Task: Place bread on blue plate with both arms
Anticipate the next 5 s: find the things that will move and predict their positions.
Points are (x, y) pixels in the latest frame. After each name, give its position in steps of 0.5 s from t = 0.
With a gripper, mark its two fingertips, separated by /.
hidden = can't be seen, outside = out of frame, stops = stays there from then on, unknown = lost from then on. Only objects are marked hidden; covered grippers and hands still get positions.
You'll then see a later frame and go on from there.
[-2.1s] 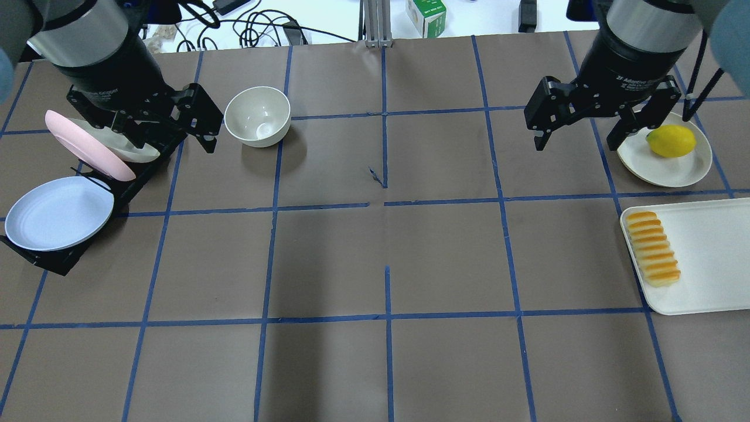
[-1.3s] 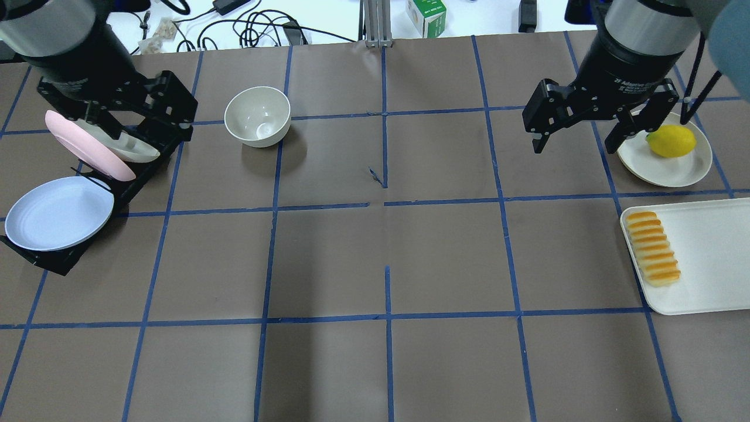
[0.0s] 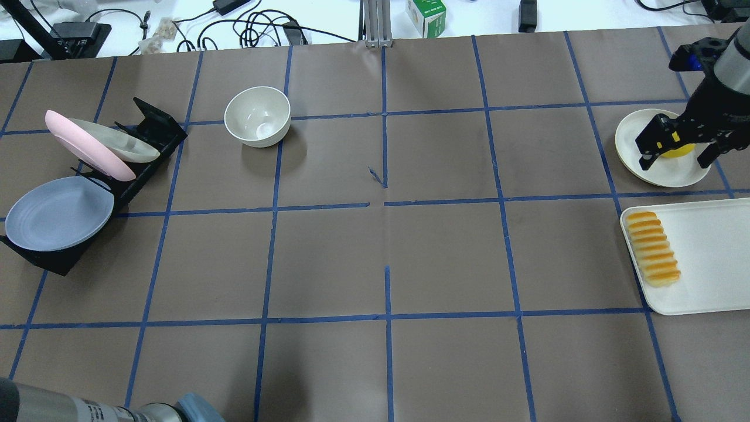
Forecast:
blue plate: (60, 213) (60, 213) (60, 213) (60, 213) (60, 213) (57, 214) (48, 218) (38, 228) (147, 211) (272, 195) (329, 200)
ridged golden bread: (653, 247) (653, 247) (653, 247) (653, 247) (653, 247) (658, 247) (666, 235) (674, 189) (639, 154) (598, 148) (561, 148)
robot's left gripper: outside outside/(13, 227) outside/(24, 224) (2, 243)/(27, 227) (14, 235)/(15, 234) (10, 233)/(10, 233) outside outside (89, 228)/(89, 228) (249, 208)/(249, 208) (335, 222)/(335, 222)
robot's right gripper: (643, 167)/(698, 166) (645, 205)/(694, 202) (637, 225)/(682, 222) (635, 237)/(678, 237) (634, 241)/(673, 241) (645, 243)/(660, 243) (662, 225)/(670, 225) (673, 186)/(679, 186) (634, 143)/(640, 143) (585, 136)/(591, 137) (545, 131)/(551, 132)

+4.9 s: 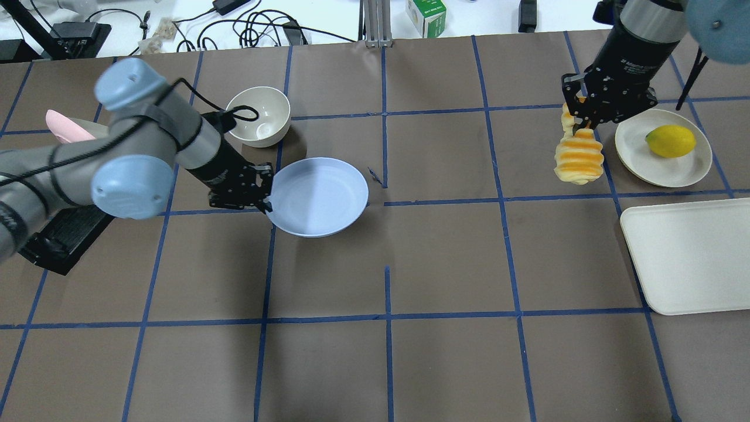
blue plate: (316, 197) (364, 210) (383, 215) stops
ridged golden bread: (578, 148) (512, 150) (453, 165) (403, 199) (390, 217) (385, 220) stops
robot's left gripper: (321, 218)/(321, 218) (334, 226)/(342, 223) (277, 185)/(317, 179) (210, 150)/(265, 145) (176, 145)/(237, 140) (150, 143)/(213, 144) (147, 137)/(209, 141) (136, 135)/(199, 135) stops
robot's right gripper: (554, 132)/(560, 133) (513, 135)/(518, 136) (453, 147)/(458, 148) (402, 181)/(406, 182) (385, 206)/(390, 206) (377, 210)/(385, 211) (361, 203)/(401, 205) (396, 173)/(441, 176) (483, 148)/(538, 152) (518, 154)/(581, 158) (525, 159)/(589, 163)

